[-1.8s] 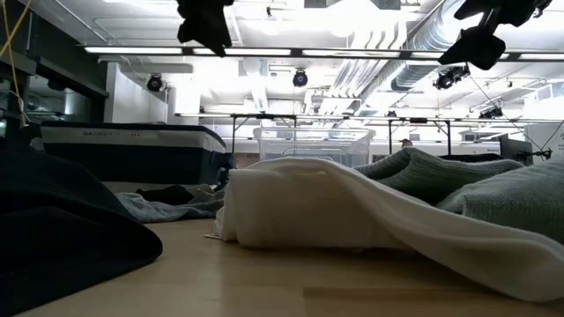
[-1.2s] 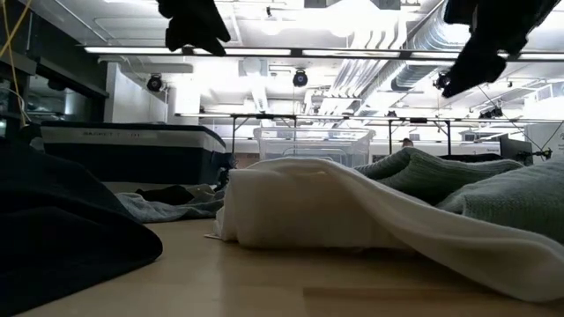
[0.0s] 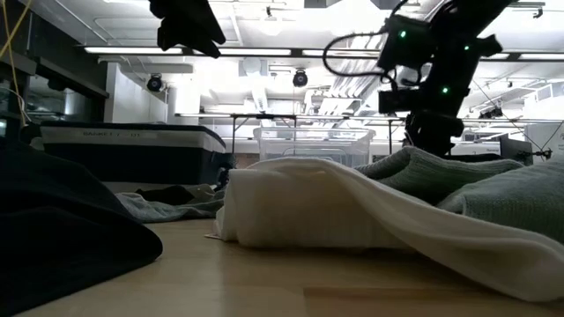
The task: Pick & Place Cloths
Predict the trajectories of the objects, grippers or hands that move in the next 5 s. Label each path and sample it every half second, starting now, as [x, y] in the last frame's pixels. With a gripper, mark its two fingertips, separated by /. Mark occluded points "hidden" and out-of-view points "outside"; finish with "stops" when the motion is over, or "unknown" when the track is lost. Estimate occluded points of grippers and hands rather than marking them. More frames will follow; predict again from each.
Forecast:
plain black garment: [458, 170] [442, 159] [426, 148] [370, 102] [324, 60] [320, 83] [316, 106] [314, 126] [324, 136] [331, 148] [330, 160]
robot's right gripper: [408, 184]/[407, 179] [409, 189]/[412, 190] [392, 142]/[392, 143] [355, 47]/[355, 47] outside outside [312, 24]/[312, 24] [312, 71]/[312, 71] [319, 99]/[319, 99] [322, 112]/[323, 113] [320, 85]/[333, 98]

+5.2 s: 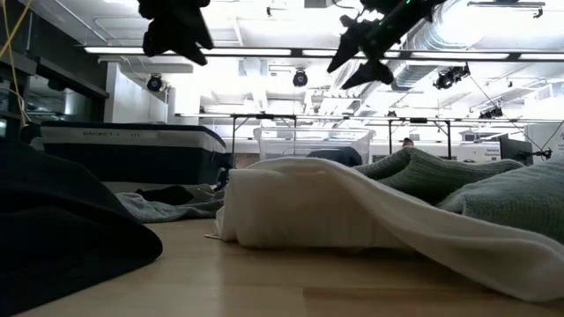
small black garment: [220, 196] [220, 196] [220, 196] [220, 196] [220, 196] [220, 196] [242, 186] [277, 126] [296, 67] [304, 62] [310, 88]
robot's left gripper: [204, 63]/[209, 49] [204, 104]/[213, 97] [247, 152]/[265, 143] [264, 173]/[286, 160] [261, 192]/[281, 182] [261, 198]/[269, 194] [274, 156]/[274, 156] [288, 51]/[288, 51] outside outside [312, 42]/[312, 42]
robot's right gripper: [329, 72]/[342, 88] [365, 65]/[381, 81] [393, 42]/[410, 59] [402, 27]/[417, 47] [404, 27]/[417, 46] [405, 27]/[415, 45] [408, 23]/[414, 43] [401, 13]/[405, 35] [396, 11]/[402, 34] [392, 16]/[402, 36] [392, 17]/[401, 36]

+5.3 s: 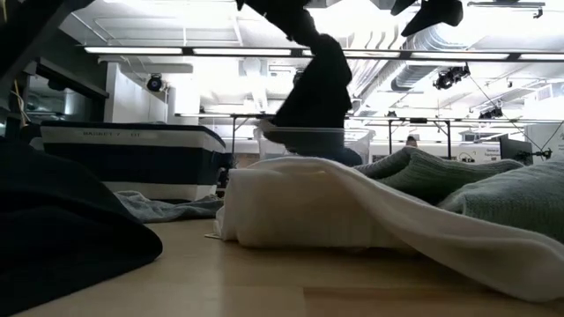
small black garment: [314, 106] [311, 130] [310, 145] [308, 150] stops
robot's left gripper: [328, 49]/[328, 49] [322, 85]/[322, 85] [304, 118]/[304, 118] [298, 134]/[299, 134] [296, 123]/[311, 117] [282, 103]/[299, 97] [274, 89]/[289, 86] [286, 58]/[297, 51] [304, 61]/[313, 45] [253, 80]/[261, 58] [238, 84]/[246, 59]
robot's right gripper: [391, 17]/[402, 36] [391, 17]/[402, 36] [391, 17]/[402, 36] [391, 17]/[402, 36] [397, 21]/[406, 40] [434, 35]/[443, 54] [485, 49]/[501, 69] outside outside outside outside

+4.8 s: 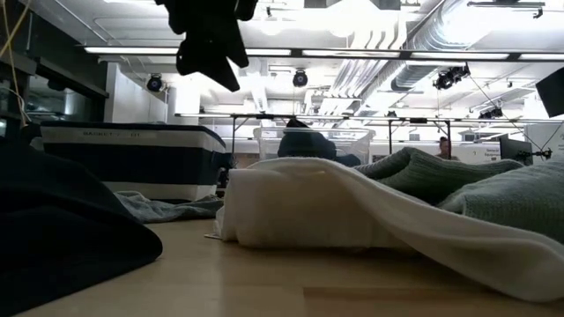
black garment with white print: hidden hidden [531, 119] [483, 86] [410, 40] [368, 20] [349, 11] [350, 9] [347, 13] [330, 33] [301, 67]
robot's left gripper: [235, 87]/[243, 64] [241, 82]/[248, 58] [266, 62]/[272, 34] [313, 8]/outside outside outside outside outside outside [336, 14]/[336, 14] [298, 51]/[298, 51]
robot's right gripper: outside outside outside [480, 25]/[480, 25] outside outside outside outside outside outside outside

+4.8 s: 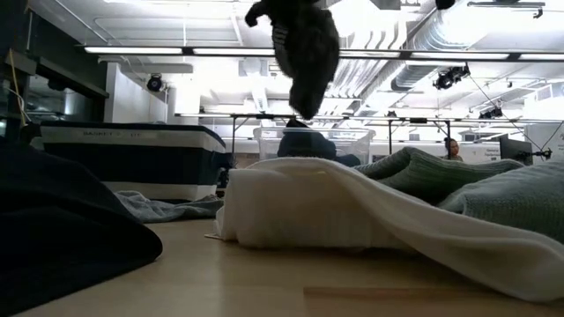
small black garment: [307, 150] [307, 150] [307, 153] [307, 157] stops
black garment with white print: [307, 53] [299, 88] [311, 117] [305, 129] [306, 133] [305, 133] [302, 135] [299, 138] [297, 140] stops
robot's left gripper: [307, 37]/[307, 37] [298, 67]/[298, 67] [311, 110]/[311, 110] [304, 124]/[304, 124] [306, 133]/[308, 132] [301, 128]/[321, 115] [293, 92]/[313, 75] [285, 51]/[302, 32] [237, 43]/[253, 34] [238, 39]/[250, 29] [242, 37]/[252, 24]
robot's right gripper: outside outside outside outside outside outside outside outside [315, 22]/[315, 22] [282, 66]/[282, 66] [288, 132]/[288, 132]

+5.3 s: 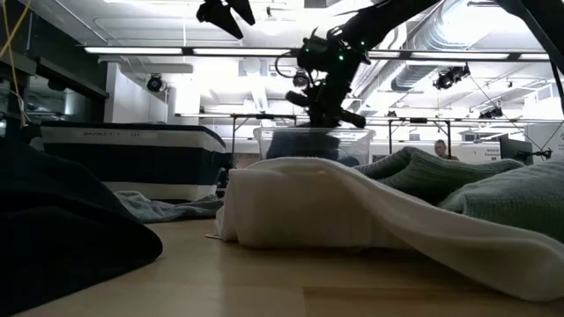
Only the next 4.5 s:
robot's left gripper: [242, 37]/[252, 24] [237, 35]/[247, 22] [231, 26]/[241, 12] [240, 29]/[247, 9] [170, 76]/[172, 46] [84, 86]/[73, 29] outside outside outside outside
robot's right gripper: [313, 145]/[313, 145] [323, 150]/[323, 150] [316, 115]/[326, 121] [330, 70]/[345, 81] [355, 25]/[365, 41] [373, 5]/[376, 25] outside/[381, 19] outside/[382, 19] stops

